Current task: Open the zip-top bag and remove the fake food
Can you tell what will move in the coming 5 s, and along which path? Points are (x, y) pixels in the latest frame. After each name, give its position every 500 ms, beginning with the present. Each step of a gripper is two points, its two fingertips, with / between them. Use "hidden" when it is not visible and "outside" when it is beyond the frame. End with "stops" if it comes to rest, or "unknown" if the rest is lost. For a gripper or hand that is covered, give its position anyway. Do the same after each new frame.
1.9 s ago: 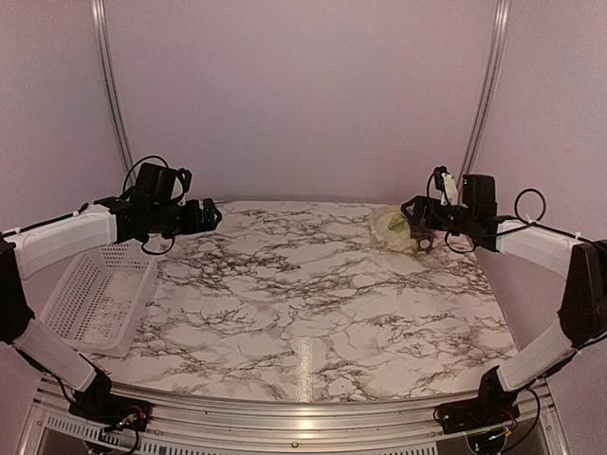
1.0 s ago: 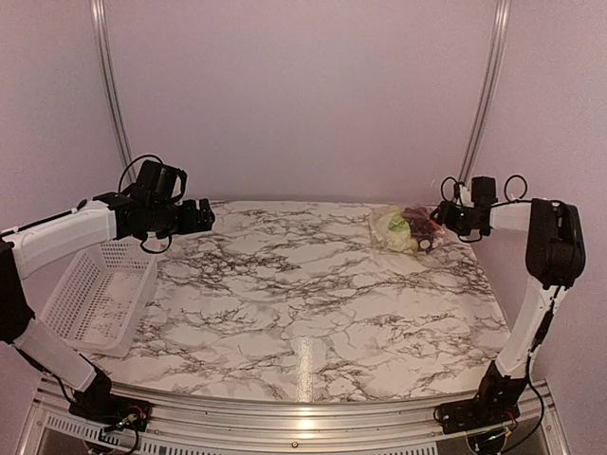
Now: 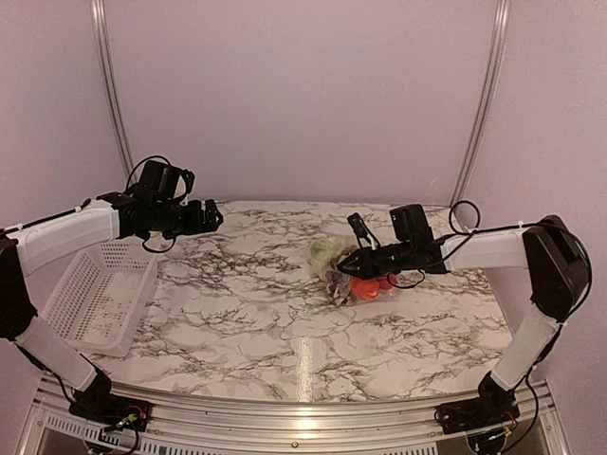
clear zip-top bag: (351, 271) (326, 283) (313, 289) (313, 290) (312, 289) (268, 265) (254, 266) (253, 269) (252, 268) (254, 269) (262, 275)
white fake cauliflower: (325, 255) (304, 281) (291, 296) (293, 297) (295, 297) (263, 275) (254, 271) (253, 272) (253, 271) (258, 272) (273, 276)
yellow fake vegetable: hidden hidden (319, 264) (319, 264) (317, 263) (281, 238) (252, 240) (242, 245) (239, 247) (237, 252) (239, 260)
purple fake grapes: (341, 281) (330, 294) (325, 301) (325, 302) (327, 301) (270, 295) (259, 300) (260, 302) (260, 302) (266, 304) (281, 310)
red fake fruit: (368, 286) (355, 303) (349, 313) (350, 312) (351, 310) hidden hidden hidden hidden hidden hidden
robot's left gripper: (189, 226)/(222, 220) (210, 238)/(239, 232) (249, 263)/(269, 259) (280, 264)/(289, 261) (291, 265)/(291, 264) (269, 231)/(269, 231) (235, 216)/(236, 215) (232, 224)/(232, 224) (235, 223)/(235, 223) (234, 225)/(234, 225) (202, 207)/(215, 185)
robot's right gripper: (337, 268)/(337, 268) (321, 319)/(321, 319) (332, 330)/(332, 330) (332, 331)/(332, 331) (334, 330)/(334, 330) (325, 278)/(338, 269) (318, 246)/(333, 232) (265, 278)/(287, 250) (240, 276)/(261, 252) (260, 258)/(261, 257) (286, 252)/(286, 252)

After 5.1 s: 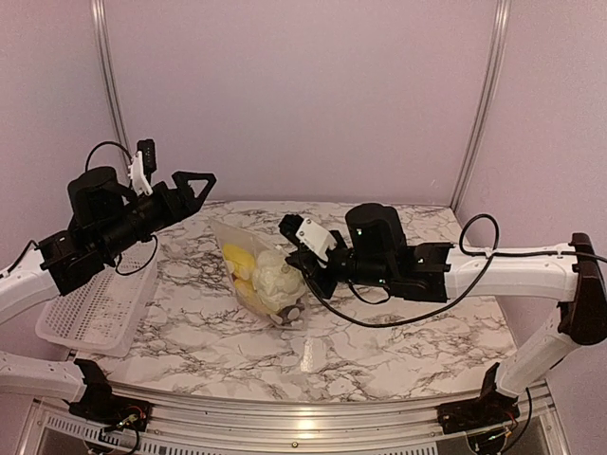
clear zip-top bag: (265, 277) (265, 288) (266, 293) (267, 296) (266, 298) (264, 300) (263, 300) (261, 300) (260, 300) (261, 300) (274, 298)
white fake cauliflower: (278, 279) (275, 292) (278, 297) (279, 299) (280, 299) (279, 299) (280, 299) (280, 300) (281, 300) (283, 300) (295, 300)
yellow fake vegetable: (241, 263) (235, 275) (238, 281) (239, 285) (238, 287) (236, 290) (235, 291) (234, 290) (233, 290) (234, 291) (246, 290)
yellow fake corn: (252, 297) (251, 306) (253, 311) (255, 314) (254, 316) (253, 321) (254, 321) (254, 323) (255, 323) (257, 324) (267, 324)
purple fake grapes: (286, 312) (286, 321) (288, 325) (289, 327) (288, 328) (287, 333) (289, 333) (289, 333) (289, 334) (291, 334) (301, 336)
robot's left gripper: (191, 192)/(215, 179) (212, 216)/(229, 254) (238, 239)/(241, 266) (254, 265)/(254, 269) (254, 267)/(254, 268) (256, 263)/(256, 263) (257, 253)/(260, 264) (283, 244)/(286, 265) (288, 257)/(289, 265) (285, 259)/(285, 263) (250, 250)/(251, 253)
robot's right gripper: (287, 260)/(287, 260) (280, 284)/(280, 284) (284, 289)/(284, 289) (287, 286)/(287, 286) (304, 278)/(312, 249) (292, 274)/(298, 255) (295, 268)/(295, 268) (293, 271)/(293, 271) (294, 271)/(294, 271) (298, 271)/(298, 271) (314, 270)/(314, 270)

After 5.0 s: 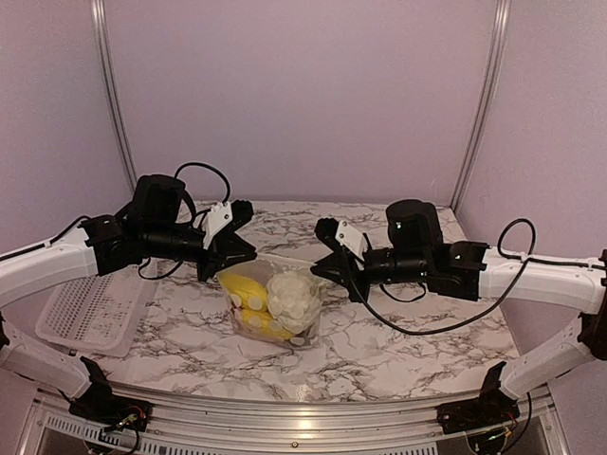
clear zip-top bag: (273, 298) (285, 295) (286, 291) (298, 307) (299, 307) (299, 307) (306, 293) (329, 270) (332, 271) (320, 270) (316, 270)
white fake cauliflower: (294, 300) (310, 300) (312, 300) (316, 325) (317, 323) (317, 323) (320, 311) (331, 286) (337, 287) (320, 287) (316, 289)
yellow fake vegetable: (245, 290) (263, 289) (265, 288) (271, 297) (273, 298) (273, 297) (282, 285) (309, 261) (310, 265) (300, 260) (298, 260)
yellow fake corn: (266, 324) (282, 323) (285, 322) (281, 334) (282, 336) (282, 335) (286, 316) (300, 269) (304, 272) hidden hidden
purple fake grapes: (300, 336) (316, 335) (317, 335) hidden (305, 301) (305, 301) (321, 289) (341, 262) (347, 266) (348, 274) (348, 278)
red fake fruit: (247, 311) (262, 311) (264, 310) hidden hidden hidden (276, 300) (320, 255) (321, 259) (315, 252) (319, 255)
robot's left gripper: (253, 251)/(254, 254) (226, 243)/(228, 246) (230, 242)/(231, 245) (242, 251)/(242, 255) (245, 254)/(245, 257) (243, 252)/(244, 255) (245, 224)/(255, 241) (232, 208)/(265, 229) (235, 262)/(265, 272) (250, 272)/(281, 276) (229, 271)/(252, 268)
robot's right gripper: (313, 269)/(313, 269) (331, 266)/(331, 266) (324, 268)/(325, 266) (301, 283)/(309, 250) (286, 265)/(297, 240) (300, 273)/(301, 270) (320, 240)/(320, 240) (340, 217)/(340, 217) (324, 215)/(324, 215) (307, 215)/(307, 215) (305, 218)/(305, 218)

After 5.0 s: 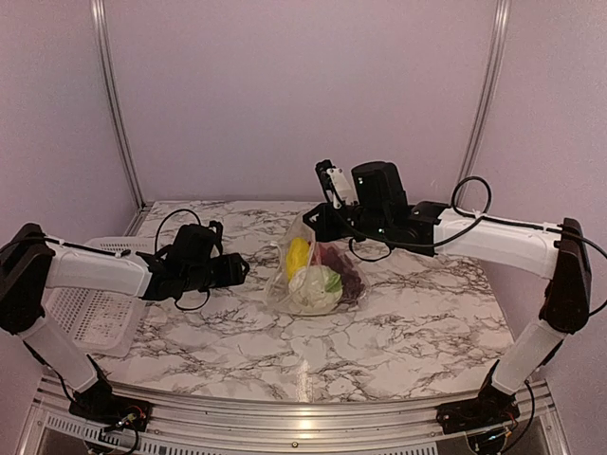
clear zip-top bag: (316, 270) (313, 273) (310, 276) (302, 281) (302, 282) (303, 285) (307, 285) (304, 287) stops
white fake cauliflower: (316, 289) (313, 291) (308, 293) (291, 297) (290, 297) (291, 298) (292, 298) (283, 297) (263, 289) (236, 237) (142, 243)
yellow fake vegetable: (298, 260) (295, 261) (291, 263) (283, 269) (283, 269) (283, 273) (284, 275) (283, 278) (280, 283) (279, 290) (279, 290)
purple fake grapes: (348, 279) (346, 283) (343, 284) (331, 286) (331, 286) (331, 288) (335, 288) (332, 290) stops
red fake fruit: (320, 255) (320, 256) (319, 258) (315, 263) (315, 264) (308, 256) (307, 256) (306, 257) (305, 262) stops
robot's left gripper: (227, 272)/(249, 268) (241, 268)/(265, 270) (242, 275)/(259, 274) (223, 268)/(243, 268) (240, 269)/(255, 286) (269, 283)/(276, 308) (287, 283)/(292, 311) (276, 297)/(277, 302) (258, 291)/(261, 295) (218, 238)/(221, 240) (110, 228)/(113, 224)
robot's right gripper: (304, 219)/(304, 219) (296, 223)/(296, 223) (295, 225)/(295, 225) (286, 245)/(286, 245) (284, 250)/(284, 250) (289, 260)/(289, 260) (290, 264)/(290, 264) (293, 267)/(293, 267) (298, 268)/(298, 268) stops

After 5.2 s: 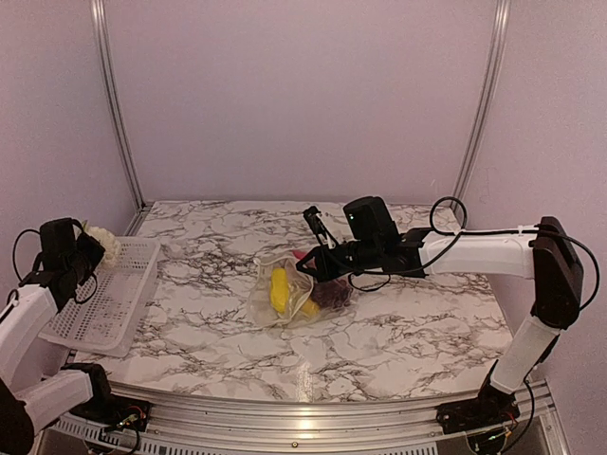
white fake cauliflower: (96, 246) (98, 272) (114, 277) (135, 274) (135, 274) (135, 274) (135, 274) (135, 274) hidden (135, 274) (135, 274)
yellow fake vegetable: (279, 290) (278, 290) (278, 290) (278, 290) (278, 290) (279, 290) (277, 291) (271, 290) (267, 281) (218, 253) (149, 256)
robot's left gripper: (94, 249)/(97, 245) (91, 271)/(94, 267) (90, 270)/(107, 250) (133, 239)/(150, 225) (225, 268)/(234, 267) (275, 288)/(282, 287) (272, 284)/(289, 279) (271, 290)/(289, 286) (268, 270)/(286, 265) (223, 257)/(238, 249) (122, 256)/(134, 240)
robot's right gripper: (298, 266)/(298, 266) (298, 267)/(298, 267) (295, 266)/(295, 266) (293, 265)/(293, 265) (289, 260)/(289, 260) (288, 258)/(288, 258) (288, 263)/(288, 263) stops

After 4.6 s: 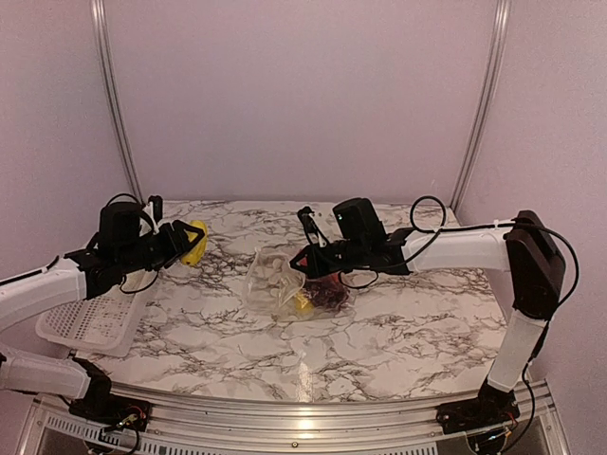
clear zip-top bag: (298, 284) (298, 284) (298, 284) (298, 284) (298, 284) (298, 284) (298, 283) (301, 282) (310, 282) (318, 282) (318, 282)
yellow fake vegetable: (193, 243) (133, 261) (103, 278) (102, 294) (101, 295) (101, 295) (101, 295) (101, 295) (101, 295) hidden hidden
red fake fruit: (309, 266) (309, 266) (309, 266) (309, 266) (309, 266) (309, 266) (309, 266) (314, 266) (323, 268) (337, 271) (339, 272)
robot's left gripper: (190, 245)/(204, 234) (110, 262)/(122, 246) (94, 279)/(109, 265) (91, 282)/(111, 264) (106, 250)/(126, 234) (167, 226)/(182, 218) (246, 261)/(257, 258) (273, 285)/(282, 281) (299, 277)/(308, 271) (312, 278)/(321, 273) (317, 277)/(317, 277)
robot's right gripper: (292, 264)/(292, 264) (292, 264)/(292, 264) (292, 264)/(292, 264) (290, 264)/(290, 264) (289, 265)/(289, 265) (288, 263)/(288, 263) (289, 258)/(289, 258) (290, 254)/(290, 254) (289, 252)/(289, 252) (292, 251)/(292, 251) (298, 251)/(298, 251)

